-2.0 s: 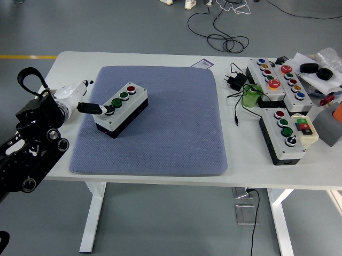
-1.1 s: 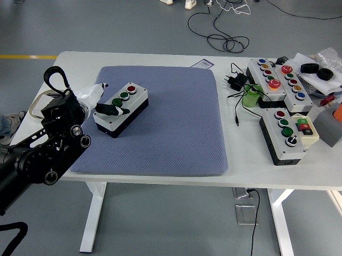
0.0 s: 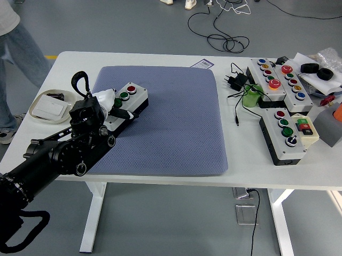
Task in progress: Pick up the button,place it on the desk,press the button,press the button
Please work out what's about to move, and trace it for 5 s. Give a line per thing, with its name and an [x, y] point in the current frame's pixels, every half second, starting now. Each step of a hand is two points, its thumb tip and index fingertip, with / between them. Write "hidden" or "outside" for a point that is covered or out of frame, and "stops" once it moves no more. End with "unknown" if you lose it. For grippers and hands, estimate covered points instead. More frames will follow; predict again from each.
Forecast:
grey push-button box: [121, 110] [120, 111] [120, 113] [126, 114] [139, 117] [151, 122] [156, 125] [156, 127] [155, 128] [152, 129] [151, 130]
white and black robot hand: [138, 116]/[116, 91] [132, 117]/[122, 87] [132, 120]/[122, 90] [137, 121]/[129, 92] [147, 126]/[145, 95] [156, 135]/[165, 101] [159, 139]/[173, 105] [158, 141]/[173, 108] [157, 142]/[172, 110] [155, 143]/[169, 111] [154, 143]/[166, 111]

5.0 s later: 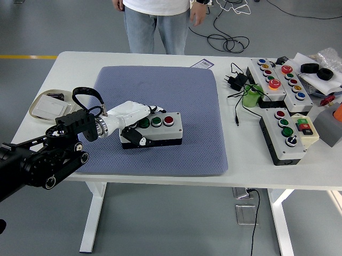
white and black robot hand: [154, 143]/[166, 111] [152, 139]/[165, 111] [156, 117]/[170, 89] [150, 112]/[163, 86] [152, 118]/[164, 102] [153, 124]/[164, 112] [150, 128]/[160, 117] [146, 132]/[156, 119] [154, 120]/[168, 107] [161, 127]/[173, 116] [158, 132]/[169, 120]

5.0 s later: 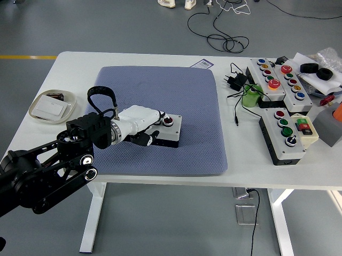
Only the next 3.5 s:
white and black robot hand: [158, 132]/[169, 120] [156, 131]/[167, 118] [151, 69]/[154, 37] [49, 2]/[58, 0] [19, 30]/[40, 33] [12, 52]/[32, 54] [22, 63]/[42, 65] [20, 63]/[39, 66]

